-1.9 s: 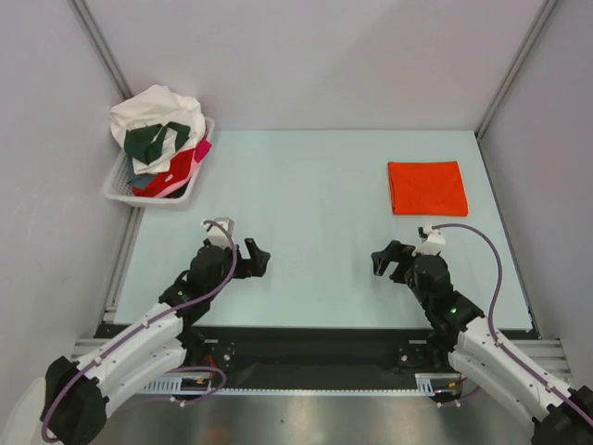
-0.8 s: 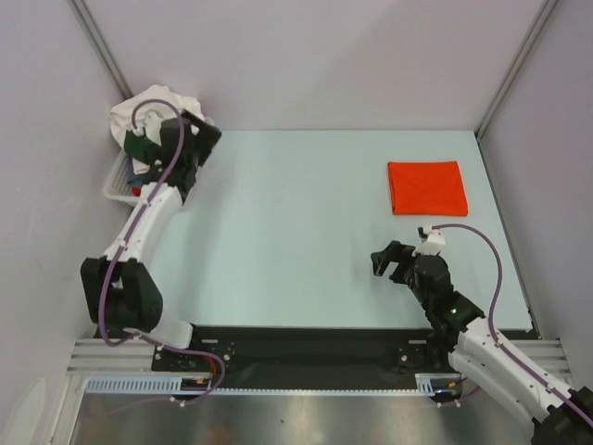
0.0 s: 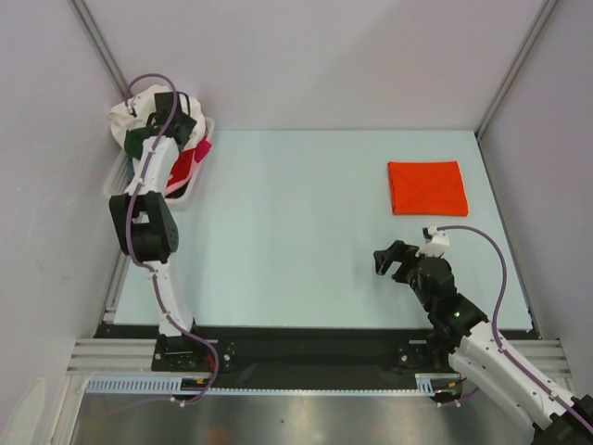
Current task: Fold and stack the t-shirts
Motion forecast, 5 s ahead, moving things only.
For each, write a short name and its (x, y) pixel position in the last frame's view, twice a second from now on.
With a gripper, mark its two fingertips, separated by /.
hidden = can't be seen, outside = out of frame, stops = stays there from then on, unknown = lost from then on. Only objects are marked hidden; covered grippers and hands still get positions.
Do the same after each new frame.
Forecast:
cream t-shirt with green sleeves: (158, 122) (158, 122) (183, 98) (264, 149) (327, 165) (301, 162) (298, 200) (296, 203) (295, 204) (295, 207) (295, 210)
robot's left gripper: (175, 142)/(186, 126) (174, 134)/(174, 134) (148, 54)/(148, 54) (257, 28)/(257, 28) (311, 26)/(311, 26) (236, 199)/(236, 199) (211, 244)/(212, 244) (192, 238)/(192, 238) (201, 240)/(201, 240) (204, 236)/(204, 236) (203, 230)/(203, 230)
robot's right gripper: (375, 253)/(402, 258) (376, 253)/(403, 258) (376, 253)/(403, 259) (379, 253)/(407, 259) (382, 253)/(409, 259) (383, 253)/(408, 259) (368, 244)/(386, 246) (349, 203)/(367, 206) (360, 210)/(373, 213) (360, 220)/(360, 220) (371, 224)/(371, 224)

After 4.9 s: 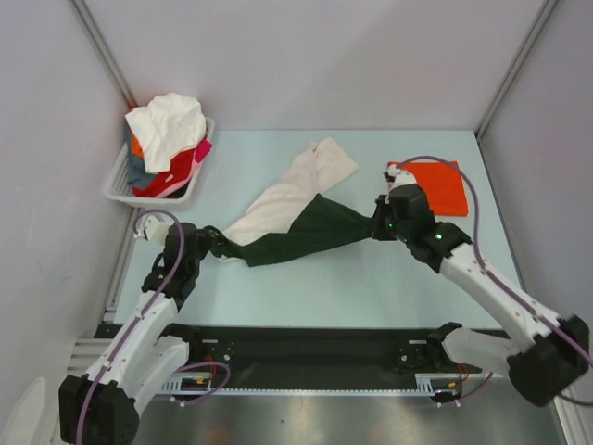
cream t-shirt with green sleeves: (296, 210) (295, 210) (292, 193) (321, 192) (393, 221) (394, 239) (342, 244) (333, 250) (328, 252) stops
robot's left gripper: (204, 231)/(204, 231) (193, 205)/(193, 205) (192, 164)/(192, 164) (221, 144)/(221, 144) (310, 202)/(310, 202) (274, 167)/(274, 167) (245, 233)/(245, 233) (211, 216)/(211, 216) (209, 222)/(209, 222) (202, 226)/(212, 215) (246, 209)/(265, 199)
robot's right gripper: (369, 225)/(369, 225) (371, 243)/(371, 243) (397, 191)/(397, 191) (476, 100)/(476, 100) outside (492, 28)/(492, 28) (340, 120)/(340, 120) (293, 124)/(295, 125) (355, 175)/(359, 177) (385, 185)/(387, 186) (399, 198)/(401, 198)

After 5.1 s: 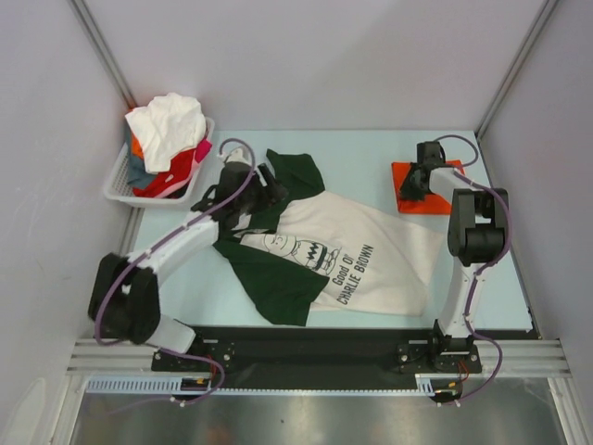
cream t-shirt with green sleeves: (328, 252) (328, 252) (328, 252) (328, 252) (327, 250) (320, 241) (324, 228) (326, 223) (324, 221) (320, 218) (316, 215)
robot's left gripper: (266, 200)/(285, 192) (301, 196)/(320, 190) (288, 189)/(304, 181) (269, 181)/(285, 171) (272, 180)/(277, 177) (254, 168)/(254, 168) (243, 154)/(254, 146) (271, 172)/(289, 162) (252, 159)/(252, 159) (236, 147)/(257, 131) (281, 174)/(306, 170)
robot's right gripper: (402, 197)/(404, 198) (401, 195)/(413, 202) (372, 202)/(391, 206) (370, 220)/(391, 221) (377, 220)/(379, 220) (357, 197)/(357, 197) (357, 163)/(365, 165) (355, 167)/(370, 170) (363, 180)/(380, 184) (364, 225)/(383, 228) (386, 227)/(404, 236)

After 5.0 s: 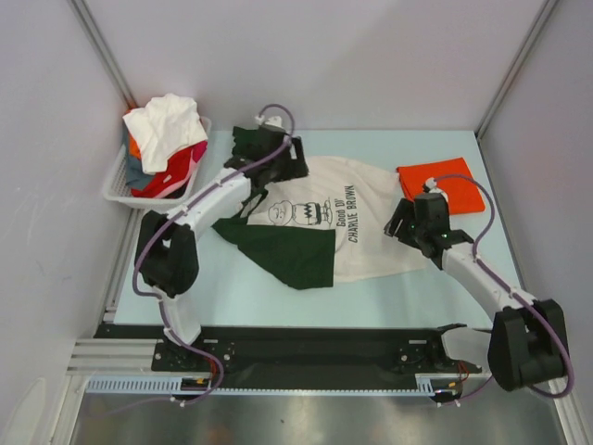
cream t-shirt with green sleeves: (316, 215) (316, 215) (316, 215) (316, 215) (316, 215) (315, 213) (313, 206) stops
robot's left gripper: (281, 175)/(306, 170) (316, 216)/(337, 219) (324, 221)/(339, 224) (330, 228)/(337, 230) (322, 225)/(322, 225) (234, 216)/(234, 216) (207, 199)/(207, 199) stops
robot's right gripper: (386, 227)/(404, 236) (401, 233)/(415, 241) (401, 232)/(415, 241) (402, 233)/(416, 241) (402, 237)/(417, 245) (416, 250)/(426, 259) (407, 260)/(419, 271) (409, 257)/(412, 260) (396, 222)/(409, 235) (411, 233)/(418, 240) (408, 242)/(417, 250)

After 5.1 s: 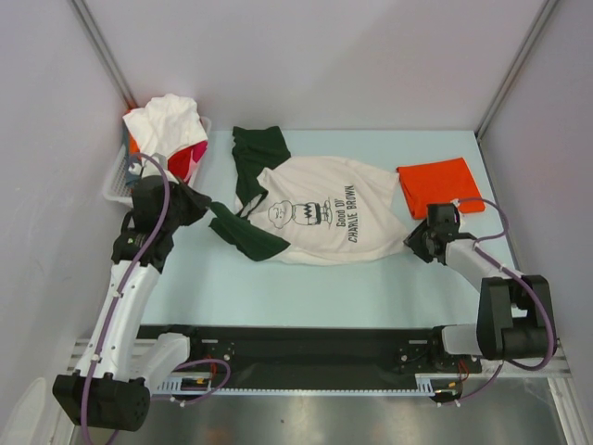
cream t-shirt with green sleeves: (309, 204) (309, 204) (310, 204) (313, 207) (315, 209) (315, 210) (315, 210) (315, 209) (311, 207) (304, 191) (314, 204)
robot's left gripper: (208, 198)/(208, 198) (208, 198)/(208, 198) (208, 200)/(208, 200) (210, 206)/(210, 206) (209, 207)/(209, 207) (211, 207)/(211, 207) (211, 208)/(211, 208) (211, 208)/(211, 208) (214, 208)/(214, 208) (203, 169)/(203, 169) (93, 140)/(93, 140)
robot's right gripper: (407, 243)/(415, 251) (410, 242)/(416, 248) (417, 242)/(417, 242) (424, 257)/(424, 257) (422, 275)/(423, 276) (415, 273)/(420, 279) (415, 273)/(421, 281) (418, 275)/(418, 275) (417, 245)/(417, 245) (415, 185)/(415, 185) (492, 153)/(492, 153)

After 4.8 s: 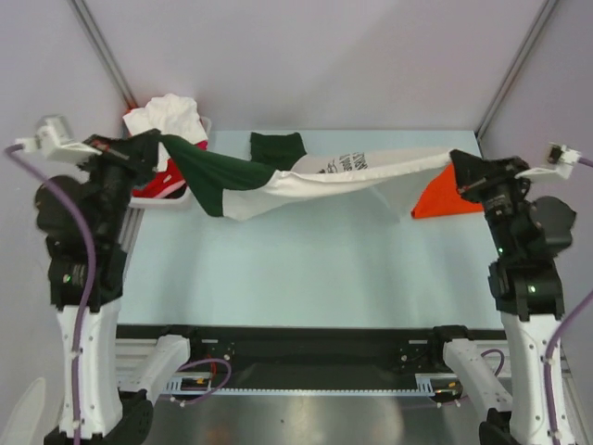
cream t-shirt with green sleeves: (301, 175) (333, 250) (322, 249) (315, 211) (312, 96) (320, 150) (321, 173) (313, 192) (308, 204) (304, 197) (302, 192)
robot's left gripper: (154, 129)/(154, 129) outside (111, 96)/(111, 96) (203, 44)/(203, 44) outside (223, 116)/(223, 116) (193, 182)/(193, 182) (178, 210)/(178, 210) (193, 229)/(193, 229) (205, 211)/(205, 211) (210, 166)/(210, 166)
robot's right gripper: (457, 150)/(457, 150) (568, 198)/(568, 198) (547, 159)/(547, 159) (439, 119)/(439, 119) (448, 72)/(448, 72) (404, 164)/(404, 164) (394, 212)/(394, 212) (400, 249)/(400, 249) (407, 261)/(407, 261) (408, 245)/(408, 245) (411, 218)/(411, 218)

